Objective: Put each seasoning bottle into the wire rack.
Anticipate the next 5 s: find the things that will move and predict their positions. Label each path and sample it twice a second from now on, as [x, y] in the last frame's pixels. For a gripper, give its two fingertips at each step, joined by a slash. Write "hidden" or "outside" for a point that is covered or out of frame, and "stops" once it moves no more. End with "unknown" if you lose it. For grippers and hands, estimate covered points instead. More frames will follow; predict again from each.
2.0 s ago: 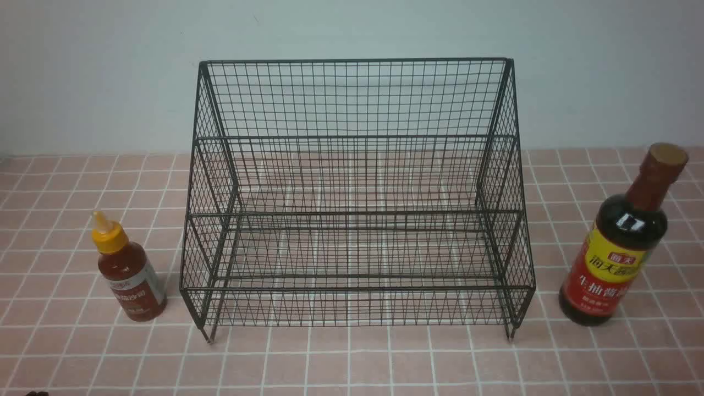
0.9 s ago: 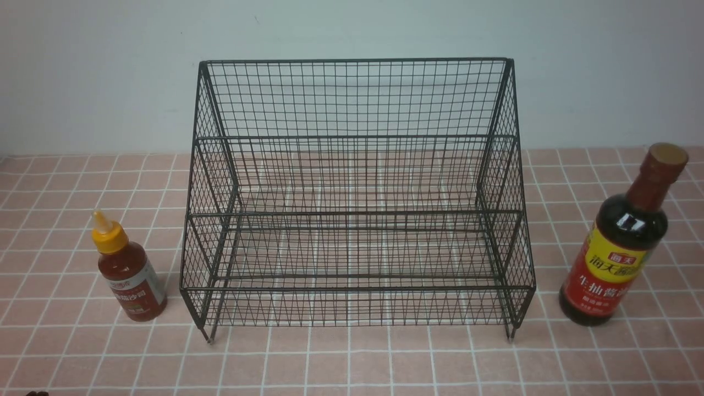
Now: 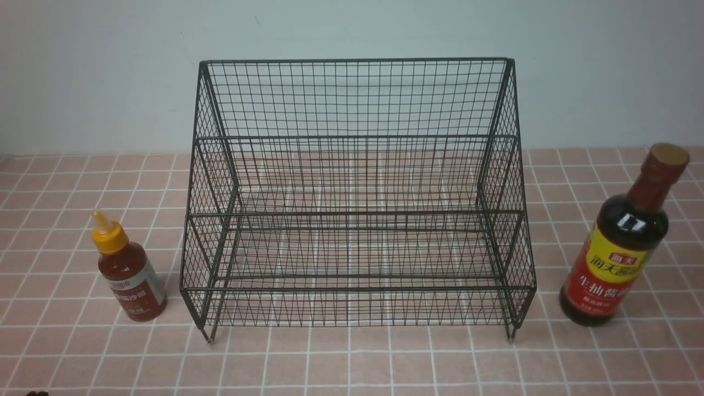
dark soy sauce bottle: [619, 241] [619, 241] [619, 241] [627, 216] [650, 140] [639, 93] [561, 101] [483, 109] [469, 132] [449, 170] [438, 178]
robot's right gripper: outside outside outside [618, 139]/[667, 133] [619, 137]/[646, 131] outside outside outside [442, 31]/[464, 23] [415, 85]/[434, 74] [411, 94]/[430, 86]

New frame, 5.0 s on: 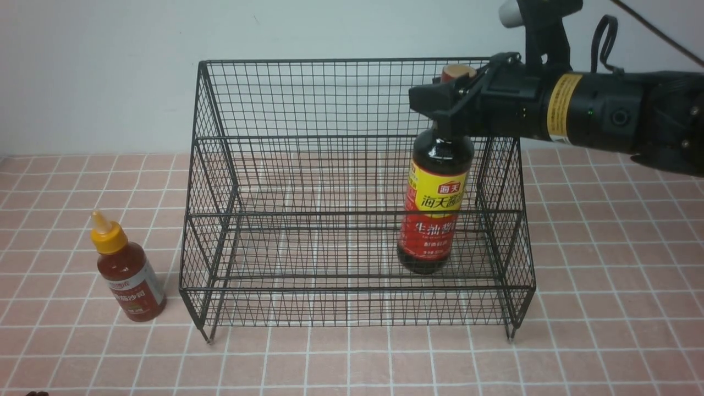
robot's right gripper: [411, 94]/[430, 86] [405, 86]/[429, 79] [444, 11]/[474, 4] outside outside outside outside outside outside outside outside

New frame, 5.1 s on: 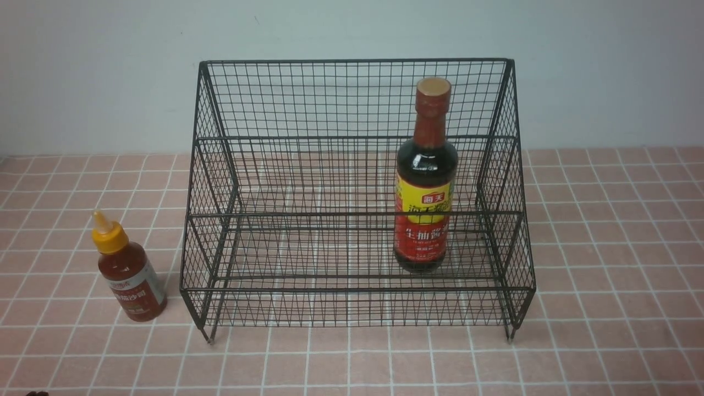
red sauce bottle with yellow cap: [129, 273] [129, 273] [129, 273] [129, 273] [129, 273] [129, 273] [125, 260] [141, 239] [185, 224] [229, 209] [244, 235]
robot's left gripper: outside [33, 378]/[33, 378] outside [1, 202]/[27, 200] [62, 186]/[109, 182] [88, 193]/[131, 188] [107, 209]/[130, 207] [67, 98]/[94, 99] [128, 10]/[159, 14] [224, 85]/[249, 88] [241, 158]/[264, 160]

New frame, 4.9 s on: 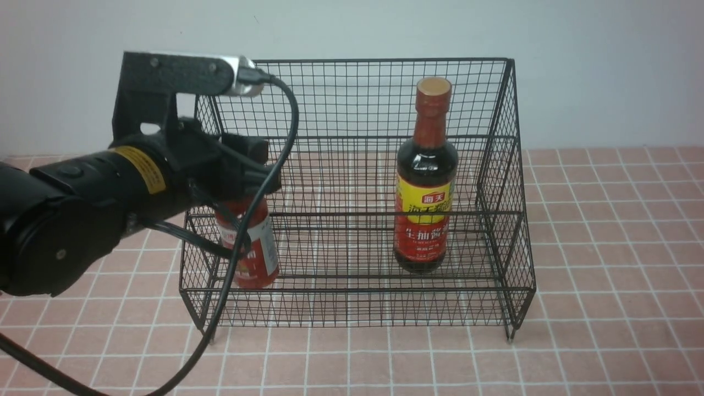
red sauce bottle with yellow cap: [245, 231] [238, 254] [241, 265] [246, 266] stops
robot's left gripper: [242, 150]/[265, 152] [233, 189]/[255, 192] [240, 207]/[262, 210] [231, 196]/[268, 200] [146, 138]/[157, 140] outside outside outside stops

